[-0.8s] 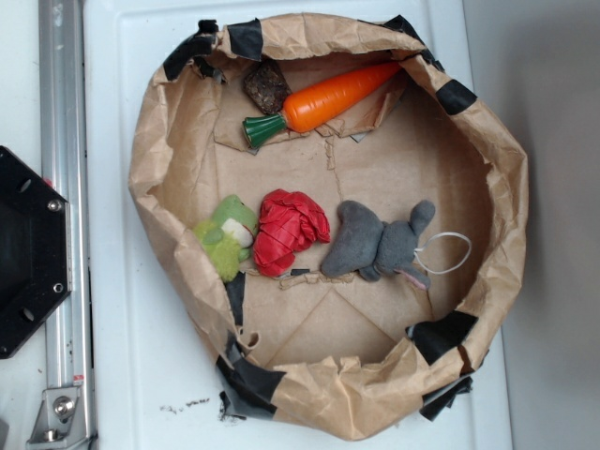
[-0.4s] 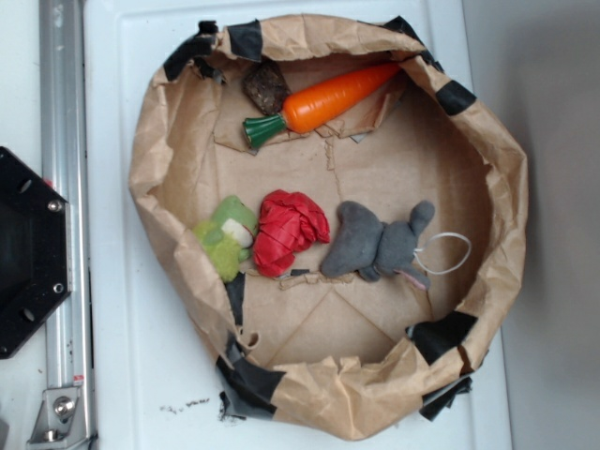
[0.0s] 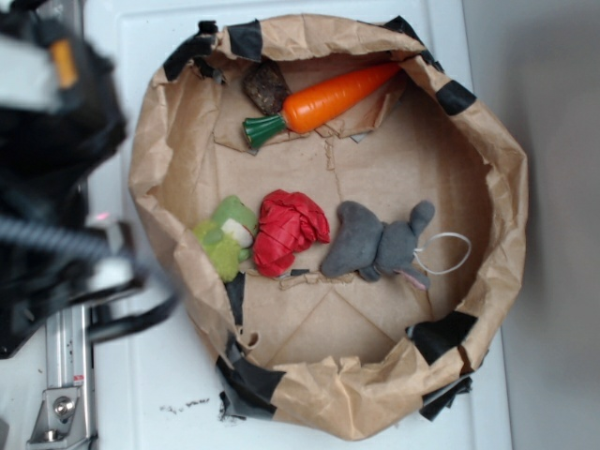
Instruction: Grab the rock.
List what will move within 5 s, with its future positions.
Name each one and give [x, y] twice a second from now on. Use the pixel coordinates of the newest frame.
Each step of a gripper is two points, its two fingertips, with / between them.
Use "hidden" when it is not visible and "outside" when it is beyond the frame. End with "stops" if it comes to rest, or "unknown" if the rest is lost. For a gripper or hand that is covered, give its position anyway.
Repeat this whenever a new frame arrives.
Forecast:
orange toy carrot: [323, 101] [323, 101] [323, 101] [323, 101] [323, 101] [323, 101] [323, 101] [323, 101] [322, 100] [332, 99] [342, 98]
robot's right gripper: [72, 125]/[100, 265] [214, 106]/[254, 215] [289, 96]/[264, 192] [267, 92]/[260, 190] [280, 95]/[258, 189] [329, 101]/[275, 171] [305, 90]/[248, 151] [269, 48]/[210, 114] [279, 52]/[218, 110] [288, 60]/[242, 105] [291, 64]/[253, 101]

